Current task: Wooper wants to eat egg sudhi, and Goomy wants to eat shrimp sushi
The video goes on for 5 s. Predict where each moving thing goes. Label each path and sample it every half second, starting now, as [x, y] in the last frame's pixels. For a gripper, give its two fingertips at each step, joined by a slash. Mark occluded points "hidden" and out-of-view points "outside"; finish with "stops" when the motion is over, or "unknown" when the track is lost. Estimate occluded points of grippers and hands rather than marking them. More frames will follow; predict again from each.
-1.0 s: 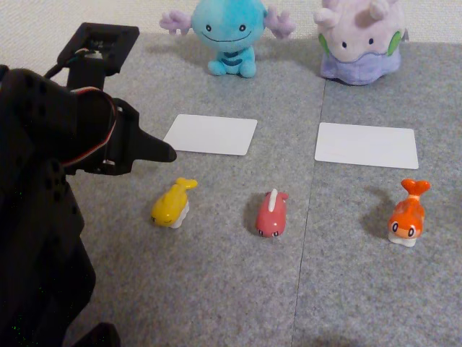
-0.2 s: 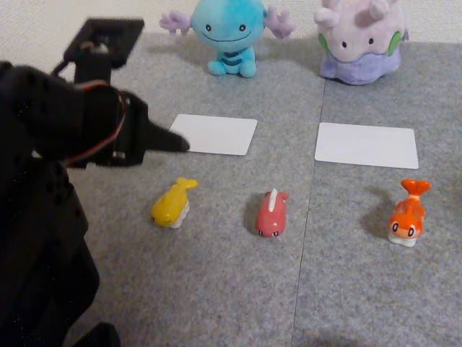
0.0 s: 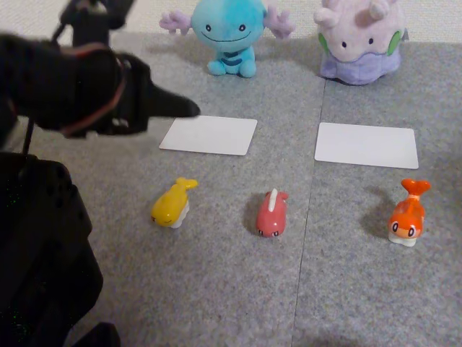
yellow egg sushi fish toy: [173, 204] [173, 204] [172, 204] [172, 204] [170, 205] [168, 203] [180, 184] [187, 154] [203, 132] [209, 127] [210, 127]
gripper: [137, 116]/[177, 116] [129, 128]/[171, 126] [151, 205]/[195, 204] [157, 230]/[198, 229] [159, 225]/[169, 225] [161, 230]/[167, 229] [178, 200]/[185, 200] [187, 161]/[193, 161] [206, 132]/[211, 132] [211, 145]/[232, 144] [185, 110]/[227, 109]

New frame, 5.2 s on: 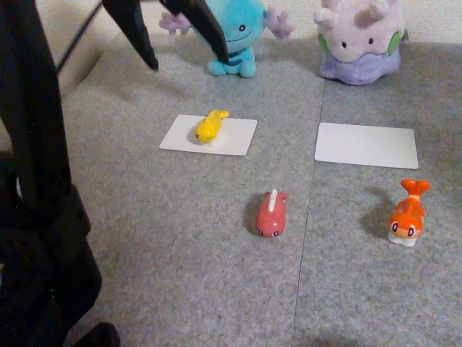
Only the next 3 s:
orange shrimp sushi fish toy: [408, 214] [408, 214] [408, 215] [405, 215] [384, 172] [358, 119] [343, 87]
gripper: [167, 69]/[211, 66] [343, 91]/[409, 90] [390, 235]/[452, 254] [385, 239]/[411, 247] [368, 223]/[376, 225] [327, 120]/[334, 120] [359, 86]/[366, 85]

